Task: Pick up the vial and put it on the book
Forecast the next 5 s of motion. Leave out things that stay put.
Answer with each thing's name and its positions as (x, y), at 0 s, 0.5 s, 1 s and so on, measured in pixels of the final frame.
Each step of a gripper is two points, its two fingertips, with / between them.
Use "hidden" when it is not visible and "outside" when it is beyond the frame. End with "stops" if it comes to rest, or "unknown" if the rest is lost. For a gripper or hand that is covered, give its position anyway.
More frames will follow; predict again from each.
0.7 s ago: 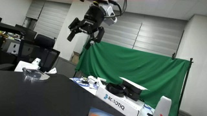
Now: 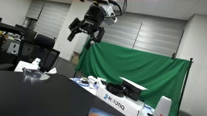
black two-finger gripper: (69, 41)/(87, 49) (99, 44)/(121, 50) (129, 47)/(156, 52) (154, 51)/(186, 54) (166, 55)/(201, 59) (171, 60)/(205, 64) outside outside outside outside outside

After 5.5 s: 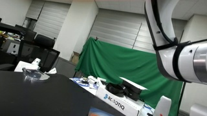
black two-finger gripper: outside outside outside outside outside outside outside outside (106, 113)/(115, 115) (109, 101)/(125, 107) (111, 91)/(133, 99)

